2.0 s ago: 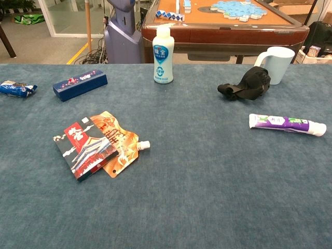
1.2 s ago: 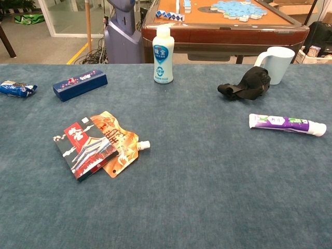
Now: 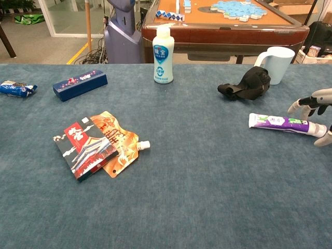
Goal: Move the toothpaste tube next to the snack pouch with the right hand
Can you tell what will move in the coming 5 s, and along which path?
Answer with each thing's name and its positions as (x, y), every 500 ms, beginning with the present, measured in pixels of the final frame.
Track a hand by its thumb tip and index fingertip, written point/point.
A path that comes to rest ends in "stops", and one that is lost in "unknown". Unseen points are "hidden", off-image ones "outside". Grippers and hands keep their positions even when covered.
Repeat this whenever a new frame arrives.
purple and white toothpaste tube: (287, 125) (282, 135) (268, 143) (267, 144) (267, 144) (250, 135) (242, 134) (242, 134) (242, 132) (238, 127) (223, 115)
right robot hand: (315, 144)/(289, 112) (319, 169)/(283, 129) (325, 142)/(286, 96) (301, 137)/(260, 96) (285, 152)/(242, 115) (252, 151)/(214, 111) (236, 146)/(207, 107) (245, 142)/(229, 120) (245, 138)/(238, 125) (239, 131)/(235, 119) (224, 119)/(221, 105)

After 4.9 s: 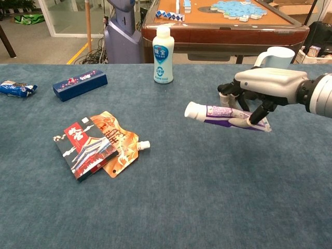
purple and white toothpaste tube: (228, 117) (200, 106) (135, 111) (94, 101) (72, 97) (68, 97) (67, 97) (79, 105) (130, 120) (173, 136) (179, 138)
right robot hand: (229, 121)/(226, 108) (203, 111)/(201, 95) (139, 117)/(139, 101) (97, 108)/(101, 93) (74, 104)/(79, 91) (68, 102)/(75, 90) (65, 102)/(73, 91) (78, 110)/(84, 98) (129, 123)/(130, 111) (173, 134)/(163, 118) (219, 98)/(200, 58)
left robot hand: outside (0, 0)/(6, 0) (0, 0)/(33, 0) (8, 0)/(49, 0) (25, 0)/(67, 12) (47, 0)/(82, 21) (59, 0)/(88, 22) (52, 0)/(83, 16) (31, 3)/(67, 19) (13, 2)/(52, 19) (11, 19)/(33, 13)

